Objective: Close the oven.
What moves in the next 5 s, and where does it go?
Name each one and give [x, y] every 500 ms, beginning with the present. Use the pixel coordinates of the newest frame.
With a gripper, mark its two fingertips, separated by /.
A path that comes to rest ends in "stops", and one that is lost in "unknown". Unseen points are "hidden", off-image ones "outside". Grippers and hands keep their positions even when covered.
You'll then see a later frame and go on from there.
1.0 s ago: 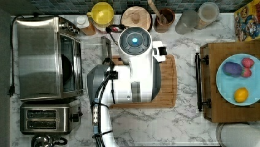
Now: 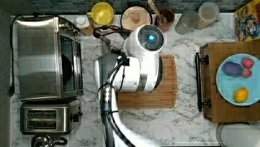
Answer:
glass toaster oven door: [96, 65] [96, 65] [96, 65] [96, 65] [96, 65] [96, 65] [95, 65] [94, 65] [92, 65] [87, 65] [77, 65]
gripper: [126, 58]/[122, 57] [122, 61]/[119, 61] [126, 64]/[124, 63] [127, 62]/[125, 61] [118, 61]/[115, 60] [112, 64]/[110, 63] [112, 64]/[110, 63] [109, 63]/[107, 62] [106, 61]/[103, 61] [93, 59]/[90, 59] [71, 55]/[68, 56]

